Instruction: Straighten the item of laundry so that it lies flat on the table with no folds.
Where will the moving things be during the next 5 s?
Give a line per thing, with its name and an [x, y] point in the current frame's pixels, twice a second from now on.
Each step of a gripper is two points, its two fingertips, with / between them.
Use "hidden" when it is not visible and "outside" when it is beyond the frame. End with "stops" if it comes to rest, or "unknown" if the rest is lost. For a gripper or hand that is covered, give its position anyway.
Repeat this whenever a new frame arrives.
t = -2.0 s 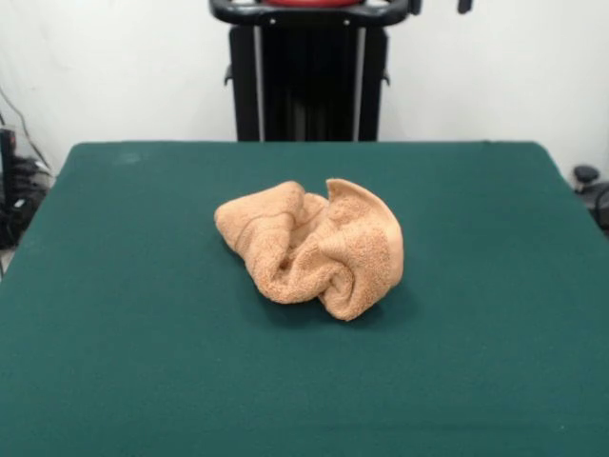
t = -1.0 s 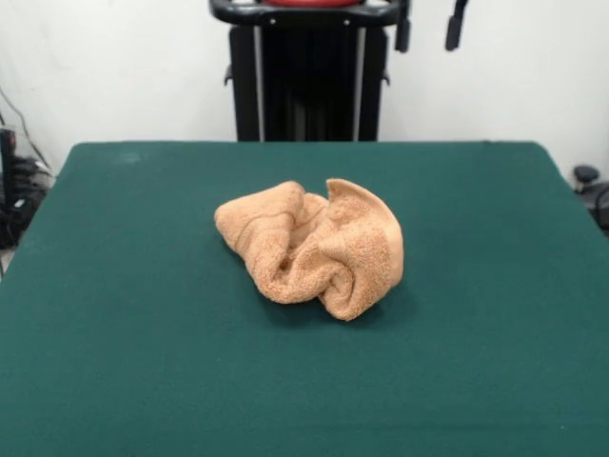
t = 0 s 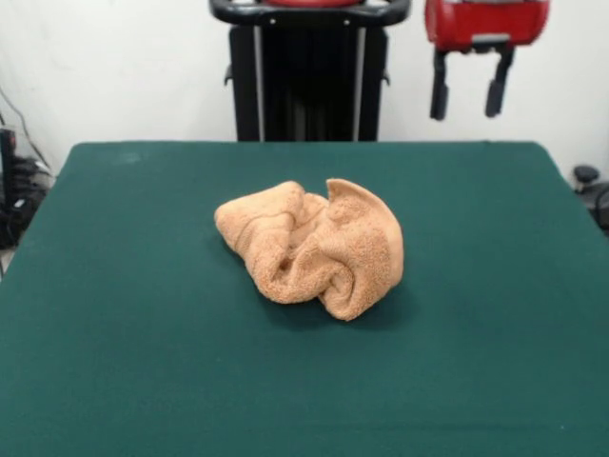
gripper: [490, 112]/[449, 115] [530, 152]/[487, 155] [535, 176]/[490, 178] [515, 181]/[468, 182] [425, 196]/[375, 194] [373, 195]/[321, 192] [367, 194]/[316, 191] [365, 195]/[315, 192] [359, 216]/[310, 213] [356, 239]/[311, 235] [369, 230]/[325, 228]

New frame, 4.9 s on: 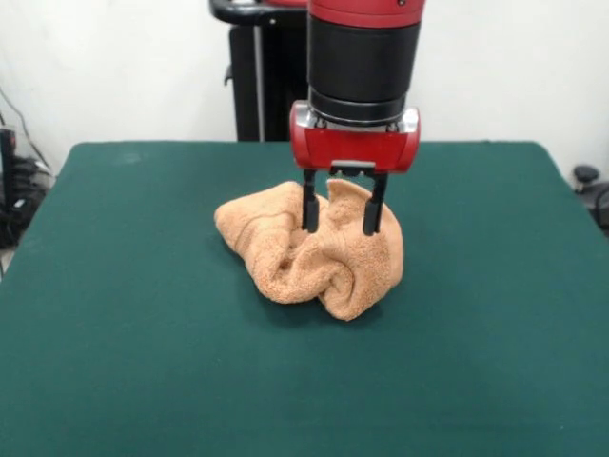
gripper: [364, 233]/[320, 230] [388, 240]/[345, 238] [389, 268]/[349, 266] [372, 235]/[332, 232] [345, 214]/[305, 210] [335, 232]/[297, 228] [333, 268]/[297, 264] [329, 265]/[295, 262] [329, 236]/[294, 233] [331, 193]/[294, 189] [325, 194]/[289, 189]

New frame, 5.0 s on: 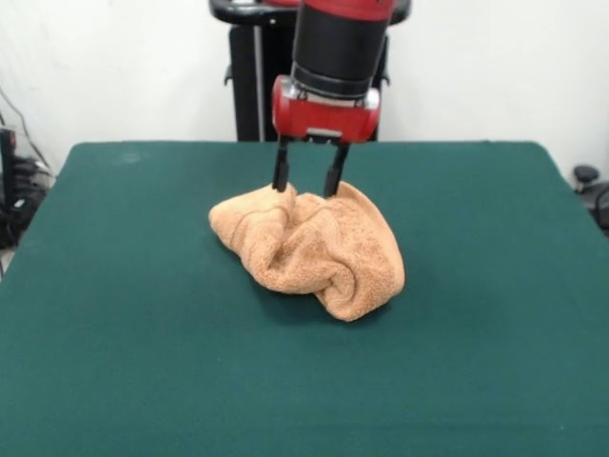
gripper: [325, 194]/[289, 189] [328, 234]/[294, 231] [333, 246]/[301, 243] [316, 245]/[316, 245] [316, 243]/[316, 243] [316, 223]/[316, 223] [314, 205]/[314, 205] [332, 206]/[296, 202] [332, 206]/[297, 203] [352, 208]/[317, 205] [397, 205]/[363, 203]

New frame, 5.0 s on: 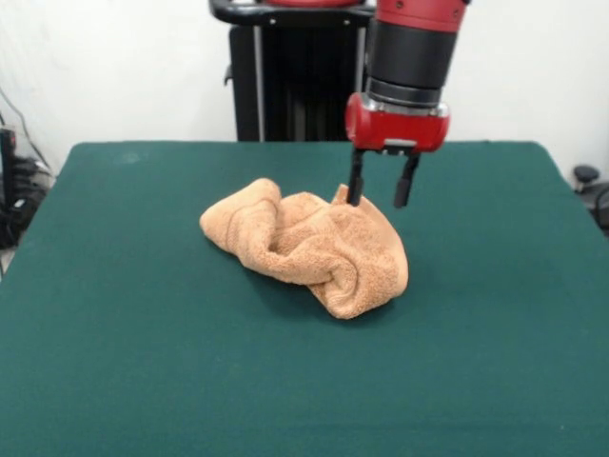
gripper: [397, 205]/[363, 203] [413, 201]/[380, 199] [411, 204]/[380, 200] [409, 200]/[378, 195] [407, 176]/[379, 165] [411, 168]/[384, 153] [372, 175]/[346, 159] [363, 193]/[338, 176] [372, 210]/[347, 192] [383, 221]/[358, 202] [386, 220]/[374, 211]

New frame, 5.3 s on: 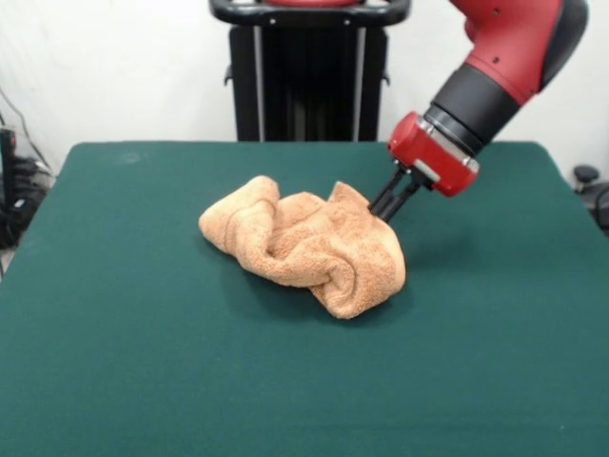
gripper: [378, 216]/[378, 216] [379, 217]/[379, 217] [399, 194]/[399, 194] [429, 156]/[429, 156] [434, 151]/[434, 151] [425, 156]/[425, 156] [401, 176]/[401, 176] [374, 193]/[374, 193] [359, 201]/[359, 201] [349, 206]/[349, 206] [353, 210]/[353, 210]

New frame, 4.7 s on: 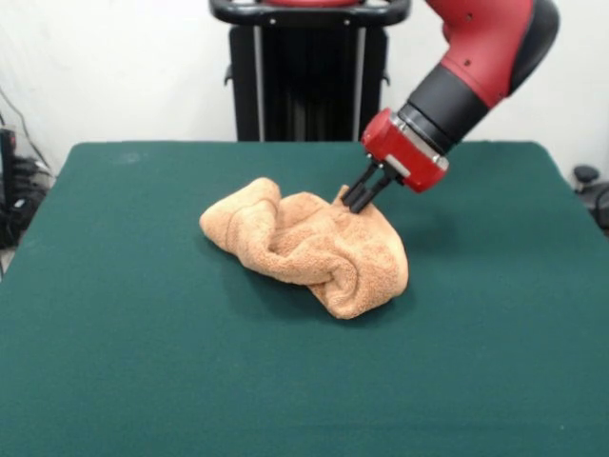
gripper: [350, 207]/[350, 207] [360, 201]/[360, 201] [376, 172]/[376, 172] [368, 176]/[357, 160] [370, 176]/[348, 147] [376, 174]/[353, 145] [370, 196]/[350, 169] [377, 225]/[360, 201] [378, 229]/[363, 206] [374, 229]/[359, 207] [379, 227]/[365, 205]

